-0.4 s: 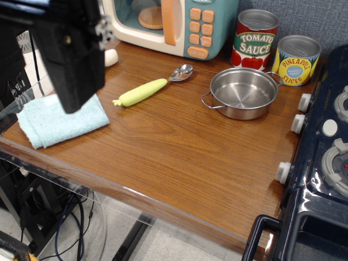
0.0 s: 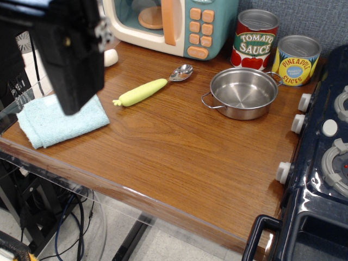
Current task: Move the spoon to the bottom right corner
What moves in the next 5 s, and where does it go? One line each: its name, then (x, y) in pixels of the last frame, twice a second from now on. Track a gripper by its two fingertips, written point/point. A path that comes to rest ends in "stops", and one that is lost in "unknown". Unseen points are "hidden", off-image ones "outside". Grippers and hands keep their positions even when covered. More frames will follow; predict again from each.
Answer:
spoon with yellow-green handle: (153, 87) (153, 87) (153, 87) (153, 87) (153, 87) (153, 87) (153, 87) (151, 82) (145, 57) (163, 58) (186, 107)
black robot gripper: (69, 115)/(93, 95) (72, 89)/(100, 83) (75, 63)/(107, 71) (85, 49)/(118, 68) (111, 73)/(138, 87) (124, 81)/(146, 93) (138, 90)/(153, 98) (137, 84)/(153, 93) (132, 60)/(153, 69) (147, 73)/(176, 76) (176, 122)/(203, 117)

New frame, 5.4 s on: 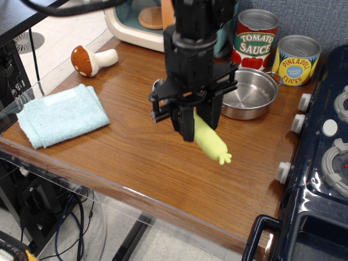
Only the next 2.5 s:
spoon with yellow-green handle: (192, 122) (189, 153) (185, 172) (182, 178) stops
black robot gripper: (188, 141)/(212, 129) (188, 172)/(208, 158) (186, 191)/(204, 177) (176, 200)/(203, 184) (177, 175)/(215, 160) (182, 150)/(226, 135)

